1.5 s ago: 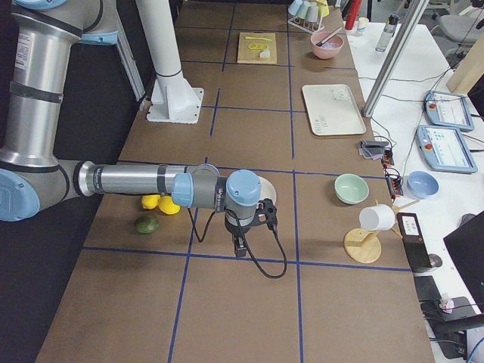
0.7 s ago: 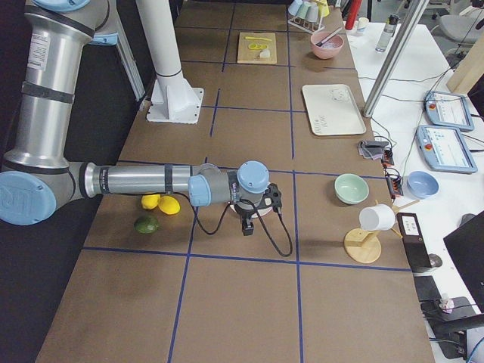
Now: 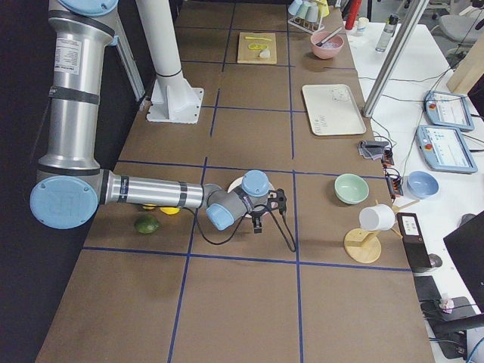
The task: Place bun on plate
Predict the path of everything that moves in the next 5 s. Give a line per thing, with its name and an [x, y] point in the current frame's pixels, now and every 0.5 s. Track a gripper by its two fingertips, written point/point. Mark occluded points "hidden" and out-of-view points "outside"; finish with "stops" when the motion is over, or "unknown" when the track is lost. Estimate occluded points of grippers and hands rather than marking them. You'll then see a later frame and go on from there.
round cream plate: [252, 196] [252, 196] [252, 196] [252, 187] [255, 160] [259, 126] [259, 113] [258, 109] stops
left gripper: [258, 233]/[258, 228] [257, 229]/[257, 225] [255, 224]/[255, 221] [255, 215]/[255, 212] [256, 184]/[256, 181] [257, 144]/[257, 141] [255, 129]/[256, 126] [253, 125]/[255, 123] [252, 129]/[255, 127] [257, 164]/[260, 160] [263, 198]/[264, 194]

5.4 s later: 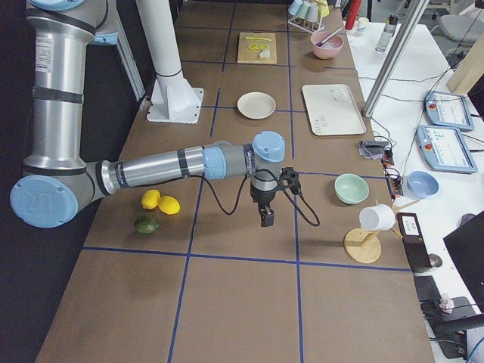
small white bun: [265, 54] [265, 54] [265, 54] [265, 54] [265, 54] [264, 53] [263, 55] [260, 66] [259, 78] [258, 90] [256, 102]
left gripper: [267, 226]/[268, 222] [264, 230]/[264, 226] [261, 234]/[261, 229] [259, 237]/[259, 232] stops
right gripper: outside outside outside [266, 49]/[266, 44] [264, 57]/[265, 52] [264, 57]/[265, 52] [263, 58]/[264, 53] [260, 70]/[261, 64] [260, 83]/[260, 77] [259, 96]/[259, 89] [259, 110]/[259, 102]

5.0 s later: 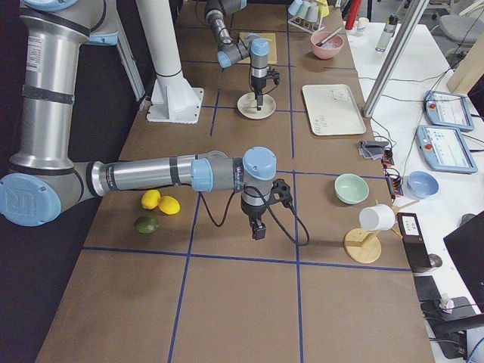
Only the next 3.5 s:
right gripper: [259, 110]/[259, 102] [260, 89]/[260, 83] [261, 69]/[262, 63] outside outside outside outside outside

